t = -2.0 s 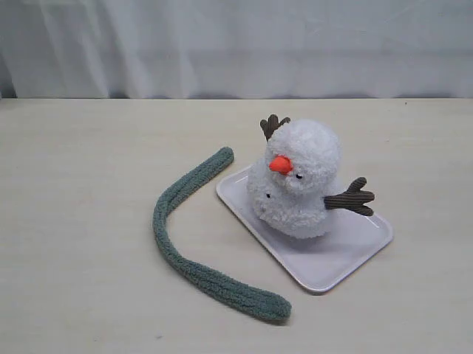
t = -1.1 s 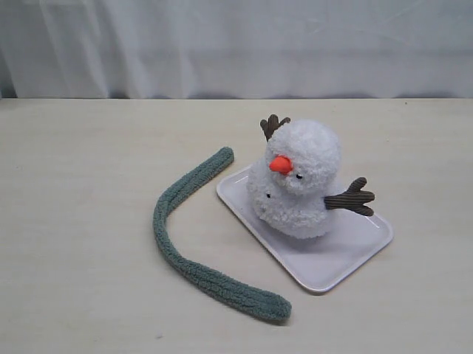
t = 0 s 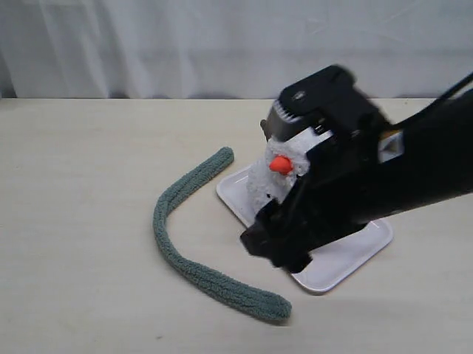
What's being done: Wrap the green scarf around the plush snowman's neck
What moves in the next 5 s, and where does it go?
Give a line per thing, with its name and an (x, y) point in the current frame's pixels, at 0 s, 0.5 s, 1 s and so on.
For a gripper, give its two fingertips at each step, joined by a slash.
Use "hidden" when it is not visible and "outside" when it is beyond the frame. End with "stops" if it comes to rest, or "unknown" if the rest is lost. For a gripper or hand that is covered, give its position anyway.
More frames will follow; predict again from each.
green scarf: (207, 247) (207, 247) (207, 247) (212, 242) (217, 237) (238, 212) (270, 176) (285, 137) (292, 147) (299, 156) (301, 159)
robot's right gripper: (250, 239)/(302, 194) (149, 260)/(201, 220) (137, 251)/(184, 217) (147, 247)/(187, 219) (173, 231)/(175, 229) (188, 141)/(191, 138) (298, 86)/(301, 83) (271, 68)/(274, 65) (331, 100)/(333, 98) (332, 129)/(334, 126) (329, 134)/(348, 111)

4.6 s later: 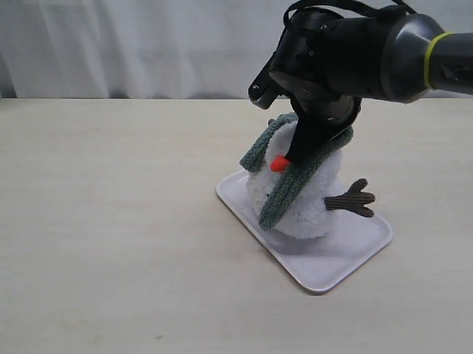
green scarf: (300, 158) (301, 159) (301, 161) (302, 161) (302, 161) (301, 161) (300, 161) (306, 161) (320, 159) (317, 163) (318, 164)
robot's right gripper: (335, 128)/(337, 125) (331, 134)/(356, 104) (324, 109)/(361, 80) (291, 143)/(330, 125) (306, 175)/(347, 168) (288, 177)/(327, 177) (293, 179)/(317, 179) (313, 162)/(316, 161) (365, 172)/(369, 171) (319, 179)/(322, 178) (331, 192)/(349, 189)

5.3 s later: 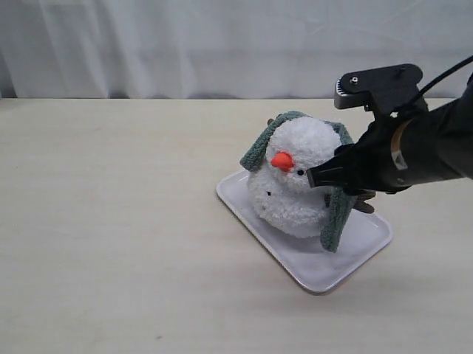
green scarf: (319, 164) (323, 171) (326, 176) (326, 176) (326, 176) (327, 176) (329, 172) (325, 170) stops
white rectangular tray: (305, 224) (305, 224) (305, 224) (305, 224) (305, 224) (305, 224) (305, 222) (308, 215) stops
robot's right gripper: (334, 174)/(371, 166) (343, 131)/(373, 122) (320, 78)/(347, 74) (242, 104)/(267, 84) (224, 173)/(244, 142) (278, 138)/(331, 103) (289, 147)/(338, 115) (277, 160)/(321, 127) (279, 163)/(327, 124) (281, 161)/(333, 134) (288, 187)/(334, 156)

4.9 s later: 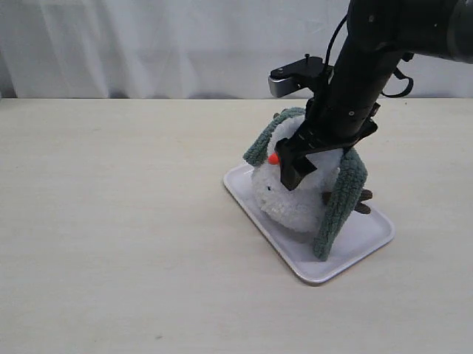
green scarf: (324, 170) (324, 171) (317, 176) (302, 172) (293, 168) (292, 166) (290, 163) (288, 162) (286, 167) stops
white plush snowman: (300, 175) (299, 176) (296, 179) (289, 183) (283, 186) (280, 183) (277, 178) (275, 175) (275, 179) stops
white rectangular tray: (308, 215) (308, 215) (303, 212) (291, 211) (283, 210) (281, 209) (279, 208) (276, 210) (275, 219) stops
robot's right gripper: (286, 184)/(333, 155) (291, 191)/(325, 162) (302, 191)/(317, 165) (315, 197)/(300, 166) (315, 189)/(294, 160) (296, 189)/(284, 157) (292, 189)/(285, 154) (299, 173)/(297, 133) (300, 176)/(301, 137) (291, 118)/(306, 85) (271, 62)/(274, 59)

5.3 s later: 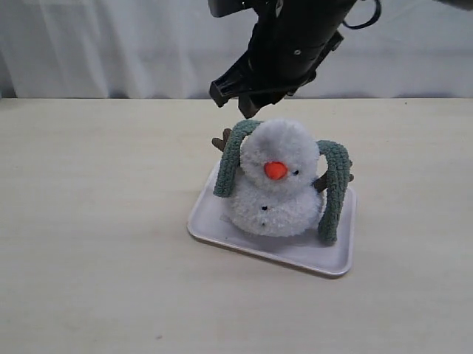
green scarf: (288, 169) (288, 169) (287, 170) (285, 173) (285, 176) (284, 177) (285, 180) (286, 182) stops
robot's right gripper: (243, 112)/(270, 99) (238, 97)/(241, 95) (249, 129)/(251, 127) (248, 134)/(250, 132) (243, 145)/(246, 143) (234, 152)/(236, 150) (245, 159)/(247, 157) (240, 158)/(242, 156) (186, 155)/(208, 127) (227, 221)/(214, 183) (225, 224)/(208, 194)

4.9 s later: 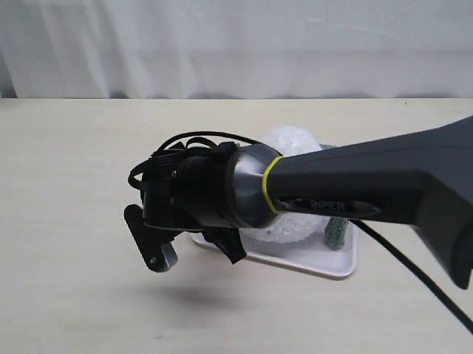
robot's right gripper: (223, 220)/(206, 189) (232, 210)/(226, 196) (228, 199)/(227, 196) (211, 186)/(210, 182) (211, 215)/(210, 212) (225, 218)/(224, 215) (237, 237)/(234, 195) (212, 230)/(225, 181) (320, 140)/(360, 119) (323, 143)/(343, 135) (343, 174)/(382, 160)

